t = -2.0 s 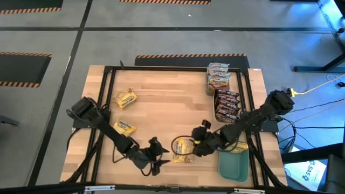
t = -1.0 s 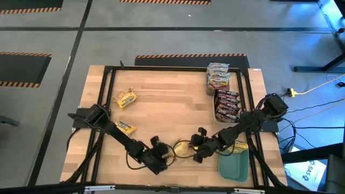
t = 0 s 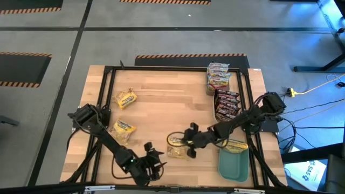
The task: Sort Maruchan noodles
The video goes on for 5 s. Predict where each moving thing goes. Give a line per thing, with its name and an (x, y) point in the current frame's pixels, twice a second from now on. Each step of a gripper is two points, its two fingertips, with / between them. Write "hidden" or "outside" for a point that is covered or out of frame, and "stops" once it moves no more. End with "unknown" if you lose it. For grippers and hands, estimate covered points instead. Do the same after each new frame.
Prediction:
robot's left gripper: (165, 154)/(167, 162) (166, 155)/(167, 163) (166, 147)/(169, 155) (161, 137)/(165, 145) (159, 139)/(162, 147) (166, 145)/(169, 153) (168, 144)/(170, 152) (167, 145)/(169, 152) (167, 144)/(169, 152) (167, 144)/(169, 151) (167, 150)/(168, 158)
robot's right gripper: (181, 144)/(181, 143) (183, 139)/(184, 137) (184, 140)/(184, 139) (184, 148)/(185, 147) (182, 148)/(183, 146) (184, 151)/(188, 144) (184, 149)/(189, 143) (179, 148)/(183, 143) (177, 148)/(182, 143) (175, 148)/(177, 145) (175, 151)/(176, 148)

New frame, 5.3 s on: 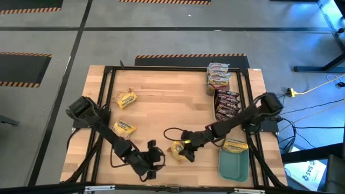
yellow Maruchan noodle packet: (178, 152) (197, 161) (222, 163) (230, 155) (232, 152) (232, 151) (233, 151) (233, 151) (234, 152) stops
robot's left gripper: (165, 156)/(166, 165) (165, 157)/(165, 166) (166, 157)/(166, 166) (167, 154)/(167, 163) (167, 153)/(168, 162) (167, 154)/(167, 163) (167, 154)/(167, 163) (168, 154)/(168, 163) (169, 152)/(169, 161) (162, 150)/(162, 159) (126, 138)/(130, 145)
robot's right gripper: (178, 154)/(179, 152) (197, 163)/(197, 160) (222, 165)/(222, 162) (236, 160)/(237, 156) (233, 157)/(234, 153) (233, 159)/(234, 153) (237, 156)/(239, 148) (237, 153)/(238, 146) (215, 155)/(217, 148) (184, 156)/(185, 149) (167, 157)/(168, 150)

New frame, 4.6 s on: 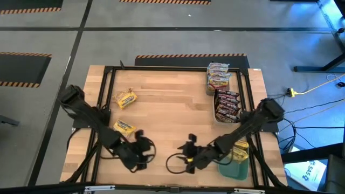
yellow Maruchan noodle packet: (122, 130) (122, 130) (123, 131) (134, 137) (147, 143) (154, 146) stops
robot's left gripper: (155, 146)/(156, 155) (122, 137)/(127, 143) (117, 132)/(123, 137) (131, 140)/(135, 146) (145, 146)/(149, 152) (153, 155)/(154, 163) (146, 154)/(147, 163) (147, 153)/(149, 161) (148, 152)/(149, 160) (149, 150)/(151, 158) (150, 148)/(152, 156)
robot's right gripper: (178, 157)/(179, 149) (167, 156)/(168, 149) (167, 157)/(168, 150) (168, 156)/(169, 149) (168, 156)/(169, 149) (168, 156)/(169, 149) (159, 150)/(161, 140) (157, 130)/(160, 122) (157, 138)/(160, 132) (157, 145)/(160, 139) (157, 148)/(160, 142)

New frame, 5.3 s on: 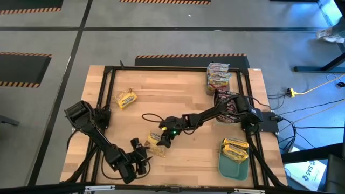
yellow Maruchan noodle packet: (155, 144) (163, 148) (171, 151) (180, 154) (210, 157) (225, 158) (228, 156) (232, 155) (232, 158) (234, 160) (235, 160)
robot's left gripper: (150, 148)/(152, 156) (150, 151)/(151, 159) (145, 159)/(145, 168) (147, 157)/(147, 166) (151, 154)/(152, 163) (151, 153)/(153, 161) (152, 151)/(154, 160) (153, 150)/(154, 159) (153, 150)/(154, 159) (154, 147)/(156, 156) (134, 110)/(140, 116)
robot's right gripper: (157, 146)/(159, 140) (156, 143)/(157, 141) (161, 145)/(161, 143) (183, 155)/(183, 151) (214, 161)/(215, 157) (237, 161)/(238, 157) (236, 159)/(237, 155) (235, 161)/(235, 157) (236, 164)/(239, 156) (220, 159)/(222, 150) (190, 155)/(193, 145)

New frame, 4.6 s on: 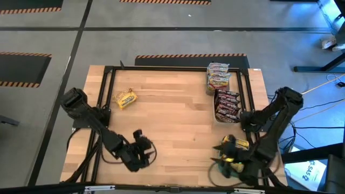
yellow Maruchan noodle packet: (126, 99) (126, 99) (125, 99) (125, 103) (132, 115) (135, 120) (134, 118) (135, 136) (137, 142) (140, 144) (142, 146)
robot's left gripper: (153, 144)/(155, 152) (128, 102)/(134, 108) (118, 91)/(124, 96) (117, 98)/(122, 103) (128, 115)/(133, 120) (140, 115)/(144, 122) (129, 102)/(133, 108) (123, 121)/(128, 126) (133, 133)/(137, 140) (119, 146)/(123, 153) (137, 162)/(139, 169)
robot's right gripper: (213, 158)/(215, 149) (185, 154)/(187, 145) (175, 160)/(177, 151) (175, 161)/(177, 152) (175, 161)/(177, 152) (174, 161)/(176, 152) (174, 161)/(176, 152) (174, 161)/(176, 152) stops

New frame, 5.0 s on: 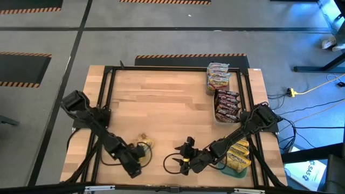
yellow Maruchan noodle packet: (142, 146) (143, 138) (142, 137) (142, 137) (143, 136) (142, 136) (142, 135) (141, 134) (150, 139) (173, 152) (197, 164)
robot's left gripper: (137, 162)/(139, 169) (161, 141)/(163, 148) (141, 141)/(144, 149) (139, 143)/(141, 150) (139, 142)/(141, 150) (139, 142)/(142, 150) (141, 141)/(144, 148) (143, 138)/(146, 146) (142, 145)/(144, 153) (141, 155)/(142, 164) (142, 156)/(142, 165)
robot's right gripper: (172, 158)/(175, 150) (172, 158)/(175, 149) (165, 152)/(167, 145) (153, 142)/(155, 135) (148, 132)/(154, 125) (145, 134)/(150, 129) (144, 137)/(149, 132) (143, 136)/(146, 133) (143, 136)/(144, 134) (154, 145)/(154, 142) (181, 170)/(181, 165)

